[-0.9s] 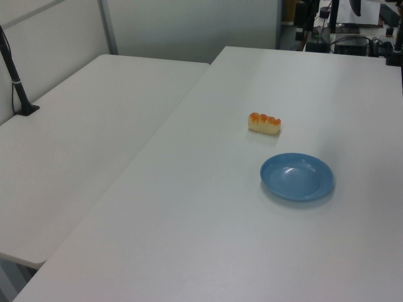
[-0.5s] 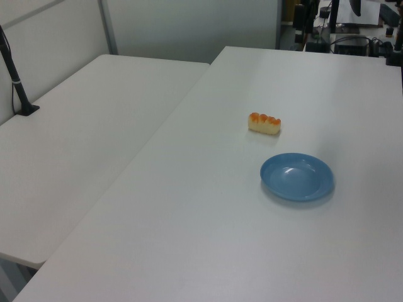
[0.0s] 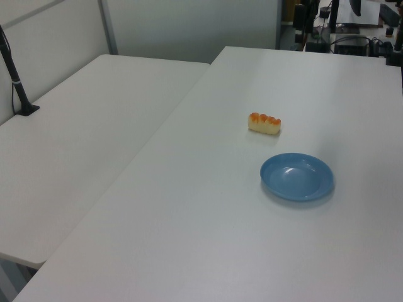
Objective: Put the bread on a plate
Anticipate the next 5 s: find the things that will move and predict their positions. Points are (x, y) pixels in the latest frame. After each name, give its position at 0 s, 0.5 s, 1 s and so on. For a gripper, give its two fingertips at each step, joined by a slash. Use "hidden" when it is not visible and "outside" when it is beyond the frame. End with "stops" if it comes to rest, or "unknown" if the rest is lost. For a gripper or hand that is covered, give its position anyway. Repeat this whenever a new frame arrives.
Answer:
bread roll with orange top: (264, 124) (264, 124) (264, 124) (264, 124) (264, 124) (264, 124) (264, 124) (264, 123) (265, 117) (269, 110) (278, 120)
gripper: (308, 33)/(299, 43) (308, 34)/(299, 44) (290, 44)/(280, 53) (276, 71)/(265, 82) (270, 101)/(261, 113) (272, 113)/(263, 126) (270, 116)/(261, 129) (268, 122)/(262, 130) (269, 113)/(265, 119) (273, 102)/(269, 108) (281, 116)/(278, 123)

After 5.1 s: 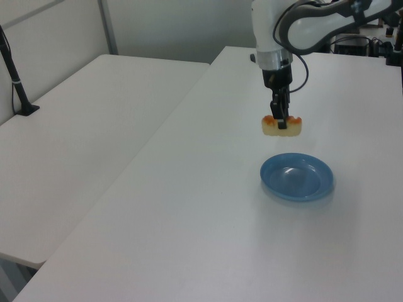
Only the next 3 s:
bread roll with orange top: (281, 126) (293, 153) (300, 170) (305, 176) stops
gripper: (286, 122)/(283, 129) (298, 149)/(297, 157) (304, 160)/(301, 172) (306, 152)/(301, 172) (298, 89)/(288, 103) (296, 53)/(284, 63) (297, 43)/(287, 52)

